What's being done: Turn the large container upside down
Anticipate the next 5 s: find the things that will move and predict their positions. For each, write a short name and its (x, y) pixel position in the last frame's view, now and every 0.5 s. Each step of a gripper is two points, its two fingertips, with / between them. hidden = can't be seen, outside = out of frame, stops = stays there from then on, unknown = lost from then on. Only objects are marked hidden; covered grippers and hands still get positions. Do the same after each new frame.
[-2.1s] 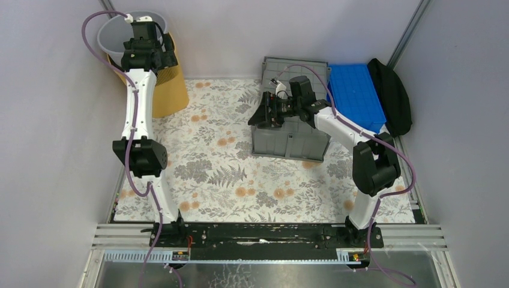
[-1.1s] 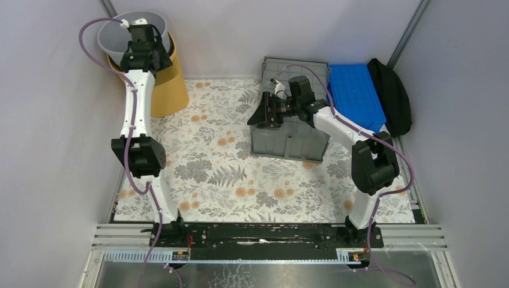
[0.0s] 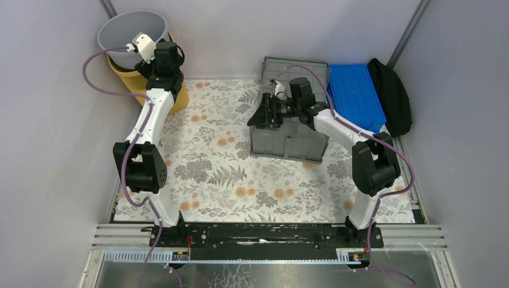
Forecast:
robot's left gripper: (151, 72)/(166, 55) (154, 78)/(163, 66) (161, 79)/(174, 65) (171, 91)/(185, 79) (176, 93)/(191, 82) (185, 95)/(202, 85) (192, 99)/(209, 90) (191, 99)/(209, 91) (189, 101)/(209, 93) (186, 103)/(207, 96) (182, 104)/(203, 97)
robot's right gripper: (247, 125)/(256, 127) (247, 125)/(256, 127) (261, 113)/(276, 113) (280, 119)/(298, 111) (305, 108)/(327, 106) (338, 145)/(360, 152) (342, 148)/(363, 155) (337, 143)/(359, 148) stops

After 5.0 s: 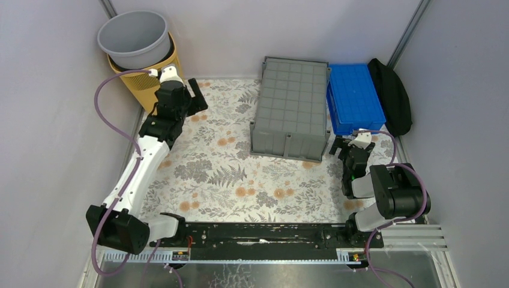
light grey bucket: (135, 43) (135, 43) (135, 43) (140, 43) (147, 43) (161, 44) (177, 47) (192, 51) (195, 52) (197, 53) (202, 58)
black ribbed bin: (149, 74) (149, 74) (149, 74) (154, 73) (160, 71) (173, 70) (184, 71) (195, 72) (195, 75) (196, 77) (201, 87)
yellow basket: (151, 77) (151, 77) (151, 77) (156, 76) (162, 75) (175, 74) (185, 74) (195, 75) (195, 78) (196, 80) (202, 92)
robot's left gripper: (181, 104)/(203, 97) (175, 69)/(197, 58) (141, 39)/(158, 18) (139, 65)/(144, 41) (142, 64)/(143, 50) (147, 65)/(149, 58) (157, 65)/(159, 60) (165, 69)/(167, 66) (170, 71)/(172, 68) (174, 70)/(176, 68) (177, 68)/(178, 65)

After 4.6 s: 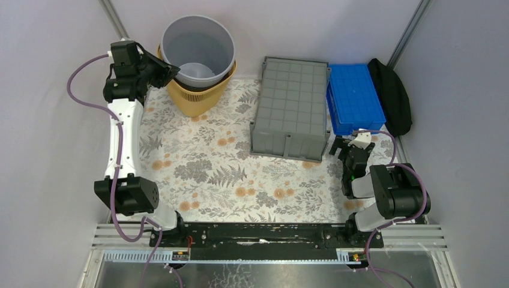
light grey bucket: (198, 53) (203, 60) (208, 67) (203, 75) (199, 82) stops
black ribbed bin: (196, 78) (203, 91) (208, 103) (207, 107) stops
yellow basket: (196, 81) (203, 96) (209, 109) (208, 112) stops
robot's left gripper: (175, 70)/(177, 67) (177, 69)/(178, 66) (177, 71)/(177, 68) (180, 96)/(182, 91) (180, 108)/(185, 97) (177, 109)/(187, 97) (175, 108)/(187, 96) (174, 109)/(187, 97) (174, 109)/(184, 99) (177, 105)/(180, 102) (180, 114)/(185, 110)
robot's right gripper: (337, 141)/(359, 146) (337, 141)/(359, 146) (337, 141)/(359, 146) (337, 141)/(359, 146) (337, 141)/(359, 146) (337, 141)/(359, 146) (337, 141)/(359, 146) (346, 120)/(369, 127) (317, 53)/(329, 62) (251, 70)/(257, 77) (229, 73)/(236, 79)

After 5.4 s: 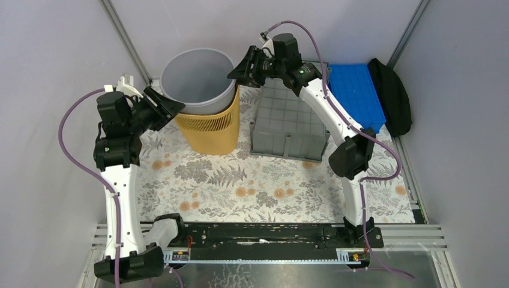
light grey bucket: (199, 83) (199, 83) (198, 85) (197, 84) (192, 75) (189, 65) (188, 54) (186, 30) (199, 14) (213, 26) (219, 47)
black ribbed bin: (206, 111) (206, 111) (205, 111) (204, 110) (200, 102) (197, 93) (195, 80) (193, 52) (218, 24) (240, 39) (244, 65)
yellow basket: (207, 114) (207, 114) (205, 116) (204, 115) (199, 107) (198, 102) (197, 99) (198, 91) stops
robot's left gripper: (175, 112)/(185, 104) (172, 110)/(182, 100) (172, 101)/(175, 97) (170, 97)/(171, 95) (164, 89)/(166, 86) (161, 80)/(162, 78) (158, 69)/(159, 67) (149, 41)/(150, 39) (151, 22)/(152, 21) (166, 32)/(166, 31) (171, 55)/(171, 53)
robot's right gripper: (228, 75)/(234, 81) (230, 74)/(233, 76) (228, 81)/(231, 82) (227, 85)/(231, 87) (222, 76)/(225, 78) (221, 67)/(224, 69) (220, 58)/(223, 60) (224, 45)/(225, 46) (237, 38)/(238, 37) (241, 60)/(242, 59) (241, 85)/(242, 84)

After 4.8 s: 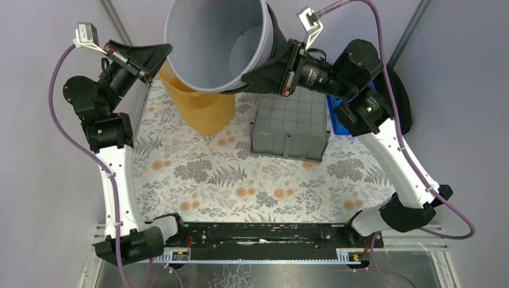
light grey bucket: (220, 38) (217, 60) (208, 68) (199, 75) (199, 86) (201, 98) (202, 104) (201, 102) (200, 101) (197, 103) (194, 105)
black ribbed bin: (245, 54) (242, 82) (230, 96) (217, 110) (212, 118) (209, 124) (207, 128) (206, 129) (206, 130) (204, 132) (203, 133)
yellow basket: (198, 91) (198, 91) hidden hidden hidden hidden (185, 79) stops
robot's left gripper: (170, 44)/(170, 43) (171, 67)/(171, 66) (159, 69)/(160, 67) (153, 79)/(154, 77) (147, 85)/(149, 82) (161, 108)/(163, 106) (173, 119)/(179, 113) (171, 127)/(188, 114) (172, 123)/(190, 112) (172, 108)/(191, 99) (170, 84)/(190, 74)
robot's right gripper: (242, 76)/(242, 76) (235, 93)/(236, 93) (227, 102)/(227, 102) (217, 104)/(217, 104) (208, 117)/(208, 117) (214, 131)/(214, 131) (223, 147)/(230, 146) (233, 158)/(244, 150) (236, 155)/(248, 145) (223, 134)/(234, 123) (210, 127)/(222, 118)

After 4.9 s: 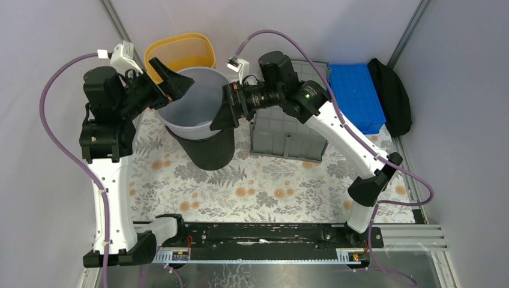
light grey bucket: (194, 105) (192, 105) (191, 105) (191, 105) (191, 105) (203, 102) (223, 97) (232, 94) (228, 99) stops
black ribbed bin: (203, 133) (202, 133) (201, 133) (201, 133) (201, 133) (209, 129) (221, 123) (226, 125) (223, 132) (224, 134) (227, 134)
robot's left gripper: (172, 89)/(192, 80) (157, 73)/(177, 59) (154, 81)/(172, 64) (159, 88)/(175, 71) (157, 89)/(173, 72) (157, 91)/(173, 73) (157, 97)/(173, 79) (168, 109)/(178, 98) (177, 109)/(186, 99) (185, 106)/(191, 102) (193, 113)/(198, 111)
robot's right gripper: (210, 127)/(222, 119) (213, 127)/(226, 113) (207, 143)/(216, 122) (202, 144)/(210, 120) (190, 145)/(196, 119) (188, 130)/(188, 129) (201, 119)/(201, 117) (208, 104)/(209, 103) (205, 110)/(205, 109) (200, 114)/(201, 113) (204, 115)/(205, 114)

